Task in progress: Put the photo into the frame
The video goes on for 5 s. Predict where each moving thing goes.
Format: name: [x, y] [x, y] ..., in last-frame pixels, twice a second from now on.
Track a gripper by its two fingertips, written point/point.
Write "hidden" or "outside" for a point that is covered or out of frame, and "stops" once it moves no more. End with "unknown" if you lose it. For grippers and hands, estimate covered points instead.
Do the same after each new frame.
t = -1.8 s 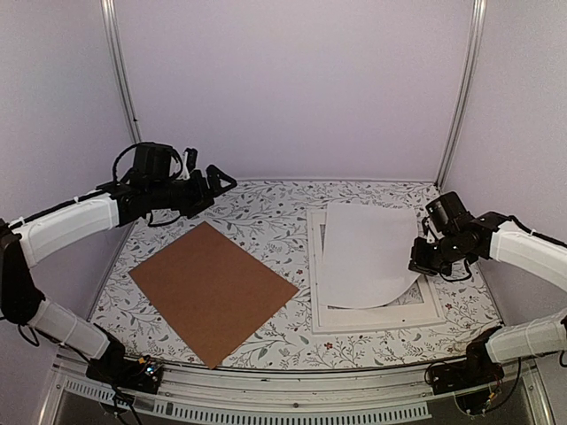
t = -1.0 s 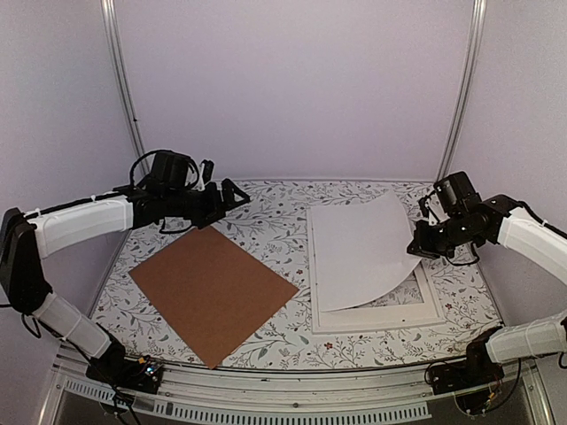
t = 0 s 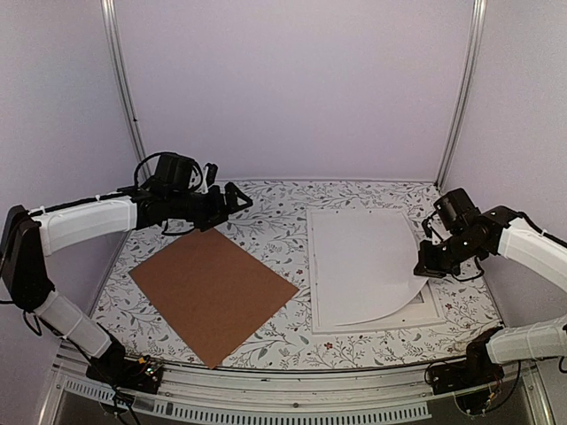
robot's left gripper: [229, 220]/[252, 203] [229, 220]/[252, 203] [230, 222]/[253, 206] [230, 222]/[253, 206] [230, 222]/[254, 206] [230, 222]/[254, 206] [230, 222]/[254, 206] [230, 224]/[253, 209] [233, 239]/[258, 226] [226, 265]/[255, 257] [212, 271]/[242, 265]
robot's right gripper: [416, 272]/[416, 272] [416, 274]/[417, 274] [411, 274]/[412, 274] [408, 275]/[415, 277] [405, 276]/[421, 279] [404, 278]/[424, 281] [401, 278]/[425, 281] [402, 264]/[435, 269] [403, 260]/[434, 264] [403, 264]/[429, 270] [405, 266]/[426, 270]

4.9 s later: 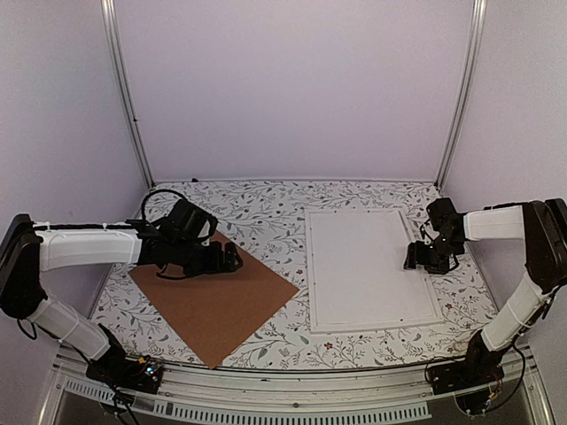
brown backing board: [210, 286] [210, 286] [210, 286] [210, 286] [210, 286] [212, 284] [216, 283] [218, 283] [221, 280] [223, 277] [225, 275]
robot's left gripper: [212, 271]/[243, 264] [207, 271]/[238, 266] [198, 271]/[230, 266] [168, 289]/[198, 276] [158, 308]/[184, 288] [157, 315]/[183, 294] [165, 302]/[186, 283] [166, 293]/[188, 274] [156, 303]/[179, 284] [166, 288]/[186, 271] [170, 270]/[191, 256]
robot's right gripper: [405, 266]/[426, 271] [407, 265]/[426, 269] [410, 257]/[431, 260] [345, 224]/[375, 221] [258, 255]/[284, 247] [248, 274]/[272, 267] [257, 273]/[278, 270] [259, 278]/[284, 278] [259, 265]/[286, 264] [255, 269]/[280, 268] [259, 280]/[285, 281]

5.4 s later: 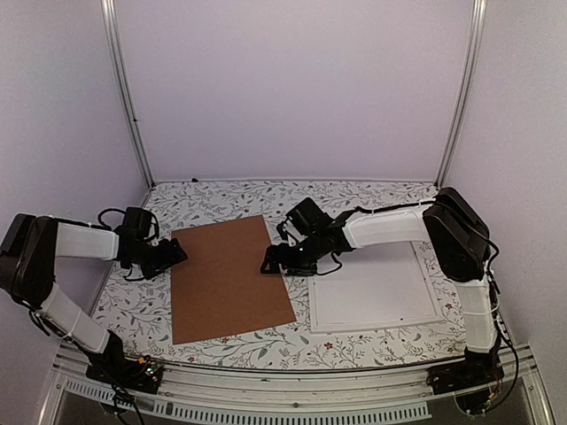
robot's left gripper: [166, 271]/[187, 257] [176, 269]/[193, 255] [184, 268]/[197, 255] [173, 268]/[189, 254] [168, 288]/[187, 273] [175, 284]/[192, 269] [179, 282]/[194, 267] [188, 276]/[200, 259] [172, 270]/[189, 254] [168, 277]/[186, 263] [172, 277]/[188, 262]

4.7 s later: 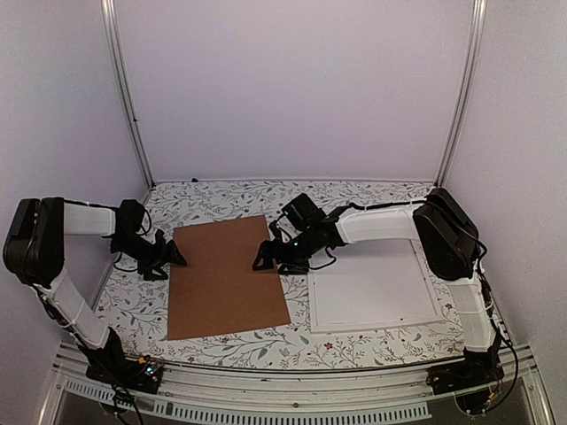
white photo sheet: [363, 266] [363, 266] [363, 266] [363, 266] [363, 266] [363, 266] [363, 266] [364, 266] [365, 265] [373, 263] [380, 261]
white picture frame: [364, 267] [364, 267] [364, 267] [364, 267] [364, 267] [364, 267] [364, 267] [365, 267] [366, 266] [373, 264] [381, 262]
brown backing board: [225, 274] [226, 273] [225, 272] [224, 271] [224, 271] [225, 270] [227, 270] [241, 269] [253, 268] stops
robot's left gripper: [169, 277]/[187, 263] [174, 275]/[188, 261] [179, 273]/[190, 259] [172, 268]/[186, 254] [164, 275]/[180, 263] [172, 274]/[187, 262] [175, 271]/[190, 259] [191, 277]/[204, 264] [184, 277]/[200, 264] [182, 276]/[199, 264] [180, 274]/[200, 261]
robot's right gripper: [254, 269]/[279, 273] [255, 269]/[280, 273] [256, 267]/[282, 272] [253, 268]/[278, 272] [252, 267]/[278, 272] [254, 264]/[276, 273] [259, 263]/[278, 275] [244, 242]/[259, 254] [263, 247]/[289, 255] [277, 261]/[306, 264] [288, 256]/[317, 258]

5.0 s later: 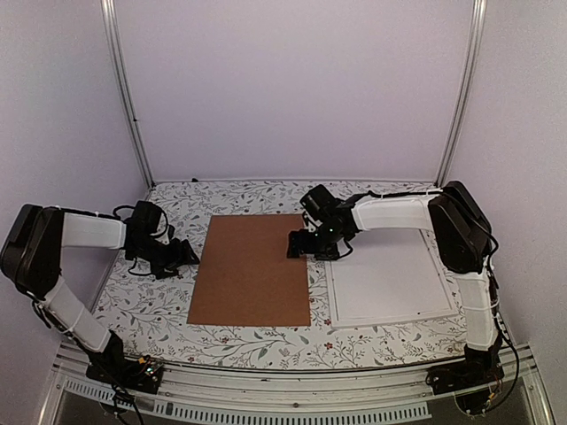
robot's left gripper: [180, 274]/[200, 261] [187, 270]/[207, 259] [194, 270]/[212, 259] [193, 271]/[211, 259] [201, 276]/[219, 263] [192, 278]/[212, 267] [190, 284]/[210, 274] [199, 288]/[218, 277] stops
robot's right gripper: [288, 256]/[317, 258] [273, 253]/[299, 260] [277, 249]/[300, 262] [281, 244]/[299, 261] [264, 237]/[278, 257] [281, 245]/[304, 261] [291, 263]/[317, 274] [286, 266]/[310, 279] [288, 261]/[309, 278] [290, 257]/[308, 274] [285, 233]/[300, 252]

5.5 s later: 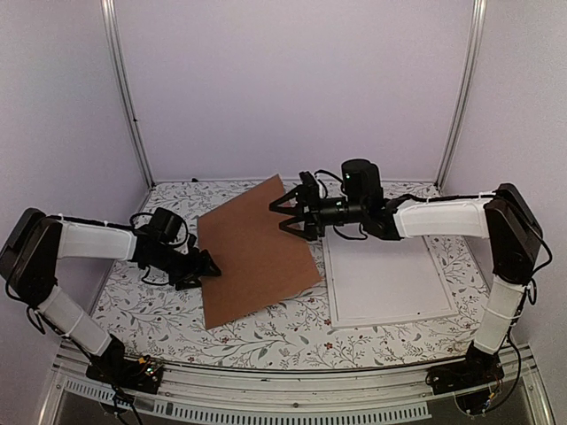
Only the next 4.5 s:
brown backing board: [251, 251] [260, 257] [263, 260] [263, 260] [263, 260] [263, 260] [265, 260] [268, 259] [268, 254] [271, 252]
robot's left gripper: [202, 285]/[221, 274] [215, 284]/[233, 272] [202, 283]/[222, 272] [198, 287]/[220, 278] [201, 284]/[222, 274] [208, 282]/[229, 272] [214, 280]/[234, 268] stops
robot's right gripper: [269, 209]/[279, 228] [254, 218]/[271, 235] [297, 242]/[323, 247] [293, 243]/[318, 242] [295, 248]/[320, 245] [295, 250]/[319, 248] [303, 247]/[318, 252] [310, 246]/[319, 252] [306, 240]/[310, 246] [314, 241]/[314, 242]

